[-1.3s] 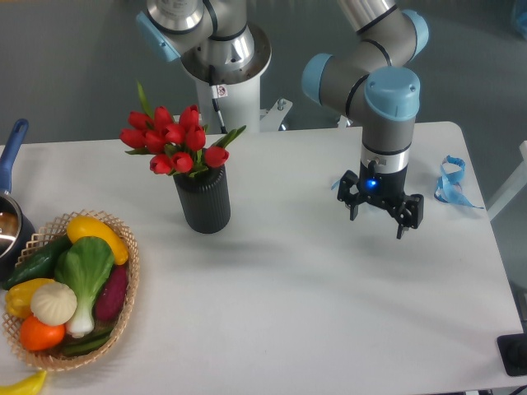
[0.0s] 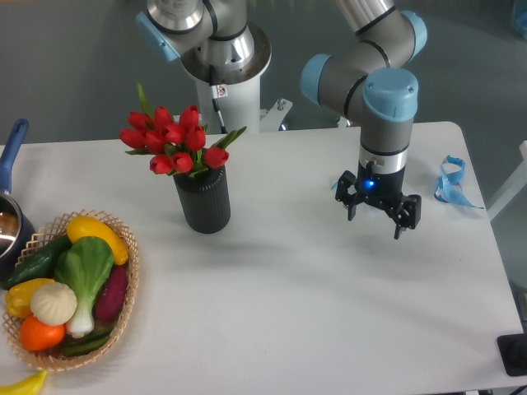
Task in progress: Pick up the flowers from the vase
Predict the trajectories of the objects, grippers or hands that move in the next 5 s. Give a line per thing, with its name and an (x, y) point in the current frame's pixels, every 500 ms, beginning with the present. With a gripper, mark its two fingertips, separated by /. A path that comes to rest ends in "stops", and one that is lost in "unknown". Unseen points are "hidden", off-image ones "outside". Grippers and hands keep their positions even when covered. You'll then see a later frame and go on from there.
gripper: (396, 231)/(354, 214) (396, 230)/(354, 214) (395, 230)/(353, 214) (393, 229)/(351, 213) (329, 230)/(288, 210) (289, 190)/(246, 171) (251, 154)/(210, 136) (232, 146)/(192, 126) (225, 138)/(185, 119) (217, 156)/(178, 131) (219, 173)/(181, 147)

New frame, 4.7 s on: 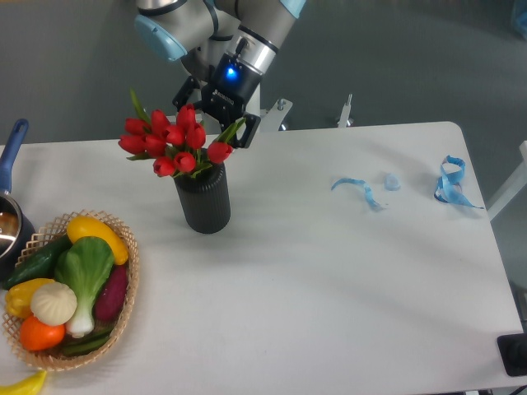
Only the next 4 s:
red tulip bouquet: (178, 145) (174, 152) (171, 165) (164, 144) (162, 125) (162, 99) (215, 90) (331, 139) (377, 208)
dark ribbed cylindrical vase: (203, 192) (199, 193) (193, 197) (183, 190) (178, 187) stops
gripper: (219, 163)/(180, 138) (213, 177)/(180, 153) (191, 165)/(190, 164) (176, 149)/(175, 148) (172, 127)/(170, 126) (166, 99)/(164, 98) (217, 93)/(216, 93) (326, 148)/(324, 147) (380, 197)/(378, 196)

